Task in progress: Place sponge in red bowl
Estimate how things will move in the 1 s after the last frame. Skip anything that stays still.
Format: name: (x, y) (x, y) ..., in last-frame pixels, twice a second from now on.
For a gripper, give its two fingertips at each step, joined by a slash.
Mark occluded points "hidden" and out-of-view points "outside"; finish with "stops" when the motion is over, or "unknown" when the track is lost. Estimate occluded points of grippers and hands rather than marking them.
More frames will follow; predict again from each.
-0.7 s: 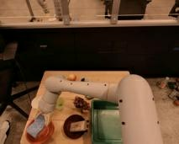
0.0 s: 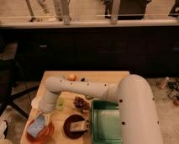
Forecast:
robot's right gripper: (39, 123)/(38, 122) (43, 126)/(33, 120) (48, 128)/(29, 117)

